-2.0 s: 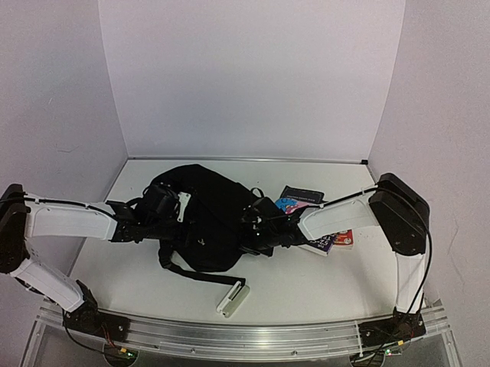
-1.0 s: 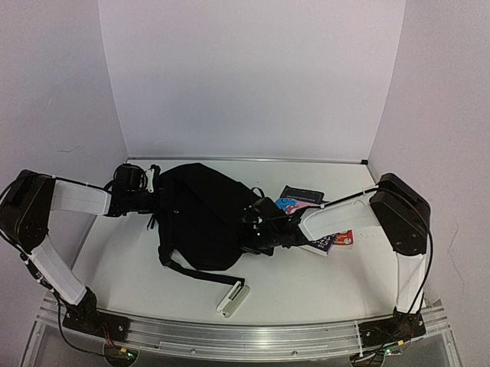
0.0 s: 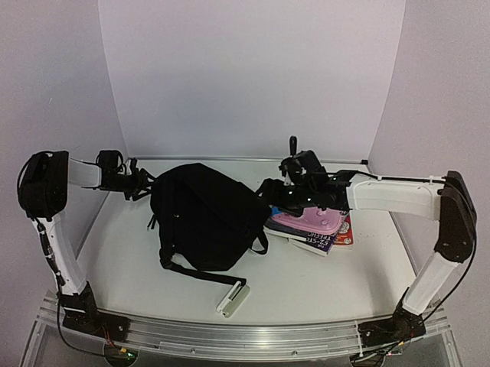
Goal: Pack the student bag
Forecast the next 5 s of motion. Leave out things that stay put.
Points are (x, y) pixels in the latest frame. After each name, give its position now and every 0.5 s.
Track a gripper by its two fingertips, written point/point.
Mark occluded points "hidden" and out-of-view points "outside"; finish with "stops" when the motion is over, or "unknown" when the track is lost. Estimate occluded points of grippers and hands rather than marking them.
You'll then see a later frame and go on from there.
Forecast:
black backpack: (204, 216) (204, 216) (204, 215) (202, 215) (175, 184) (138, 151) (166, 185) (178, 213) (178, 213) (178, 213) (181, 209)
left gripper: (158, 180)/(152, 193) (158, 182)/(152, 194) (155, 184)/(151, 192) (155, 181)/(153, 184) (135, 137)/(134, 139) (134, 109)/(133, 112) (186, 167)/(185, 170) (191, 187)/(189, 190) (147, 204)/(133, 223) (131, 222)/(122, 244) (133, 223)/(127, 241)
right gripper: (256, 193)/(269, 206) (288, 187)/(300, 199) (291, 188)/(303, 199) (293, 187)/(304, 199) (293, 187)/(305, 199) (293, 187)/(305, 199) (293, 189)/(305, 200) (292, 190)/(303, 201) (238, 216)/(245, 227) (227, 215)/(234, 227) (237, 214)/(239, 220)

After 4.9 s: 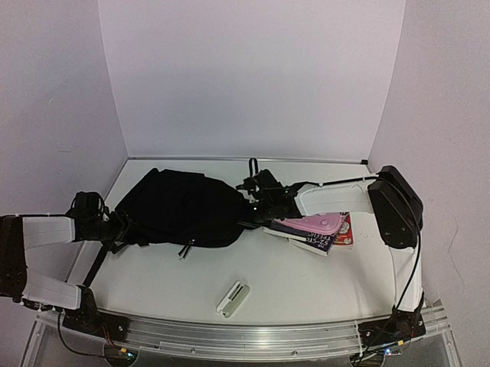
black backpack: (180, 209) (186, 208) (190, 207) (191, 207) (191, 207) (191, 207) (190, 207) (184, 209) (182, 211) (181, 213) (182, 215)
left gripper: (132, 222)/(126, 243) (135, 226)/(132, 235) (136, 227)/(134, 232) (136, 226)/(135, 231) (136, 226)/(135, 231) (136, 226)/(135, 231) (136, 226)/(134, 231) (130, 228)/(129, 233) (135, 203)/(127, 215) (183, 205)/(173, 218) (216, 221)/(207, 231)
right gripper: (236, 216)/(238, 222) (240, 206)/(245, 214) (226, 225)/(234, 234) (217, 242)/(224, 250) (211, 242)/(218, 250) (210, 244)/(214, 250) (211, 243)/(214, 247) (237, 225)/(239, 229) (240, 226)/(243, 232) (236, 231)/(239, 236) (239, 231)/(241, 236)

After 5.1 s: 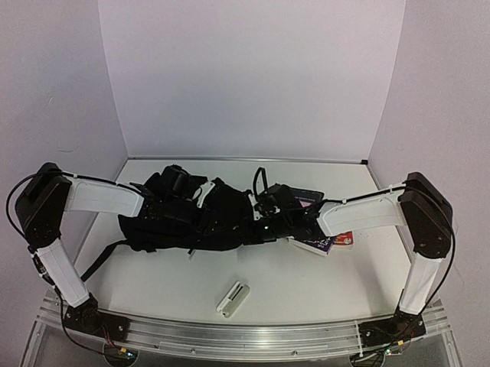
black backpack: (182, 215) (182, 215) (185, 219) (187, 221) (188, 223) (189, 224) (187, 228) (189, 228) (193, 229) (197, 230) (194, 227)
left gripper: (221, 224)/(213, 234) (230, 232)/(220, 239) (233, 235)/(228, 239) (225, 235)/(222, 238) (220, 241)/(216, 244) (236, 237)/(230, 242) (255, 227)/(251, 231) (252, 228)/(249, 231) (246, 231)/(244, 233) (238, 238)/(236, 239) (237, 234)/(234, 236)
right gripper: (240, 230)/(242, 236) (240, 230)/(242, 236) (245, 228)/(247, 232) (250, 220)/(252, 224) (256, 216)/(258, 220) (256, 218)/(258, 221) (254, 223)/(256, 226) (254, 221)/(256, 224) (260, 216)/(262, 219) (259, 209)/(262, 212) (253, 204)/(256, 209)

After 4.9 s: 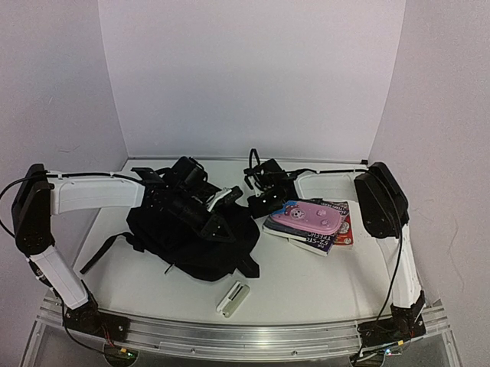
left gripper: (235, 239)/(233, 241) (242, 219)/(238, 222) (230, 207)/(225, 214) (221, 201)/(215, 211) (221, 204)/(215, 214) (242, 220)/(236, 229) (238, 225)/(235, 229) (188, 210)/(186, 214) (148, 205)/(146, 208) (149, 205)/(148, 208) (159, 203)/(157, 207)
right gripper: (250, 211)/(252, 214) (261, 186)/(266, 193) (258, 196)/(265, 207) (255, 208)/(262, 221) (254, 217)/(259, 228) (256, 223)/(258, 228) (257, 225)/(258, 229) (260, 224)/(261, 229) (264, 225)/(266, 230) (263, 222)/(267, 229) (280, 190)/(291, 200)

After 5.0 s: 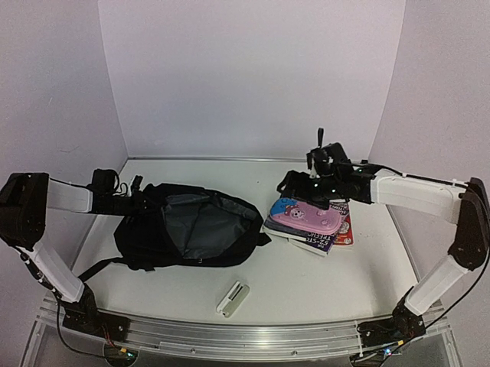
dark blue paperback book: (294, 213) (294, 213) (294, 213) (294, 212) (294, 212) (296, 209) (309, 189) (314, 172) (275, 172) (272, 159) (270, 165)
pink pencil case: (306, 216) (306, 216) (306, 216) (306, 216) (305, 216) (303, 217) (287, 225) (273, 232) stops
left gripper: (158, 204)/(157, 207) (163, 191)/(155, 201) (167, 182)/(154, 197) (175, 184)/(163, 197) (182, 187)/(172, 198) (190, 188)/(180, 197) (199, 178)/(187, 187) (212, 168)/(199, 177) (248, 164)/(245, 167) stops
right gripper: (277, 189)/(288, 199) (318, 199)/(332, 210) (349, 207)/(365, 218) (336, 201)/(349, 210) (323, 195)/(333, 203) (313, 186)/(321, 192) (323, 158)/(329, 162) (327, 132)/(331, 136) (293, 122)/(296, 125) (296, 107)/(299, 110) (292, 114)/(295, 117)

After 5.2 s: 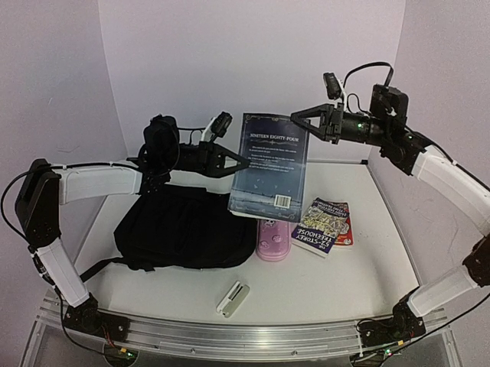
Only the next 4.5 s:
dark blue paperback book: (269, 167) (250, 161) (244, 139) (242, 134) (241, 126) (253, 140) (278, 153) (299, 164) (296, 175) (262, 203)
left gripper: (250, 162)/(247, 165) (235, 157)/(231, 160) (229, 137)/(226, 140) (228, 132)/(225, 135) (224, 128)/(221, 132) (226, 151)/(220, 167) (230, 187)/(224, 201) (234, 219)/(228, 230) (227, 209)/(225, 212) (208, 182)/(206, 185)
right gripper: (290, 116)/(293, 119) (283, 139)/(300, 154) (275, 141)/(286, 162) (256, 143)/(268, 163) (250, 141)/(257, 151) (259, 152)/(263, 158) (281, 162)/(285, 168) (301, 172)/(304, 177) (300, 180)/(303, 185) (276, 202)/(280, 206)

